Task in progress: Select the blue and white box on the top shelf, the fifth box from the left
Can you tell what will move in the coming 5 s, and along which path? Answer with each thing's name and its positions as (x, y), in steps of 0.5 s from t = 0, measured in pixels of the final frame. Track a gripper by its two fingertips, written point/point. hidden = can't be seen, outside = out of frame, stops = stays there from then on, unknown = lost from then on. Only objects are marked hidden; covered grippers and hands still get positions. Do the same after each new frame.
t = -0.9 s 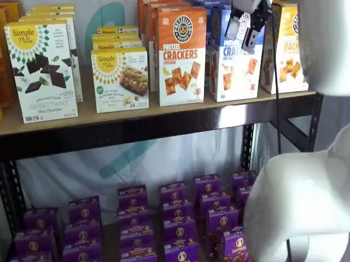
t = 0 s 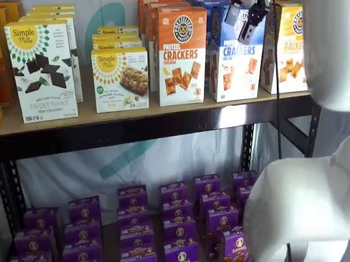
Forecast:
blue and white pretzel crackers box: (237, 53) (237, 53) (237, 53) (237, 53) (237, 53) (238, 53) (239, 53) (240, 53) (239, 52) (238, 52) (246, 57)
robot gripper: (243, 43)/(230, 23) (241, 20)/(230, 1) (233, 14)/(225, 1) (232, 22)/(224, 8) (238, 32)/(229, 19) (241, 38)/(232, 26) (242, 38)/(233, 29) (242, 37)/(234, 31) (241, 37)/(234, 31) (240, 38)/(232, 32) (249, 41)/(241, 34)

